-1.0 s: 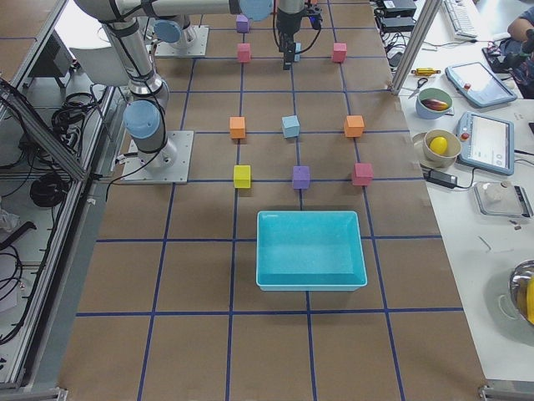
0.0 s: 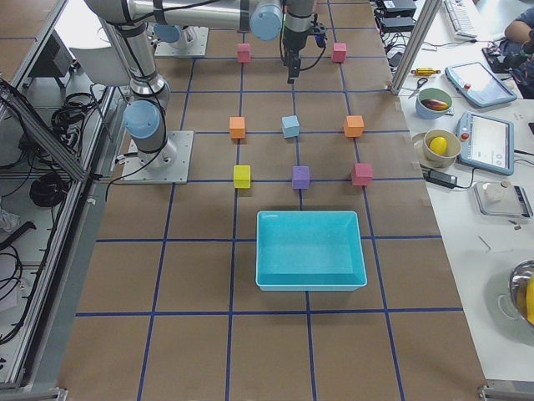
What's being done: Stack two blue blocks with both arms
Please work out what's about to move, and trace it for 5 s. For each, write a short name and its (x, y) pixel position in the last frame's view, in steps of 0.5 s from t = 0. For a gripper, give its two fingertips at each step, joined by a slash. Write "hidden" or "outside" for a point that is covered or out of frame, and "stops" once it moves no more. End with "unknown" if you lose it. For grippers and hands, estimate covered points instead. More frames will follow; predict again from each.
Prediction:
light blue block: (290, 126) (290, 126) (290, 126) (291, 124) (292, 106) (294, 88) stops
light blue block: hidden hidden hidden hidden hidden hidden hidden (298, 51) (301, 57) (302, 63) (299, 70)
left gripper: (291, 84)/(291, 77) (291, 99)/(291, 93) (292, 115)/(291, 108) (292, 126)/(291, 120) (294, 109)/(293, 102) (295, 91)/(295, 85) (302, 76)/(302, 70) (308, 63)/(308, 57) (297, 61)/(297, 55) (291, 62)/(291, 56) (290, 66)/(290, 60)
right gripper: outside outside outside (294, 49)/(294, 43) (295, 51)/(295, 45) (295, 52)/(295, 47) (296, 52)/(296, 47) (298, 52)/(298, 47) (301, 58)/(301, 53) (302, 65)/(302, 60) (299, 73)/(299, 67)

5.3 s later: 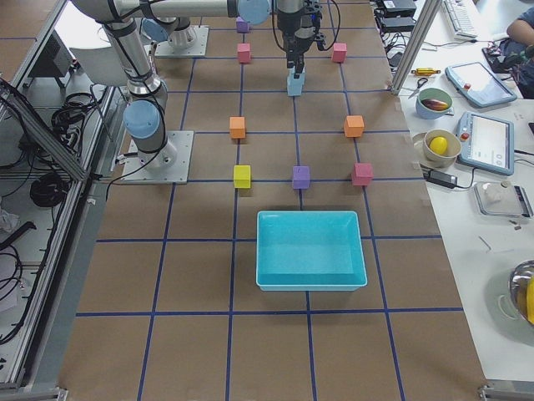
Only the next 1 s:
right gripper: (297, 78)/(297, 71) (296, 62)/(296, 56) (295, 51)/(295, 45)

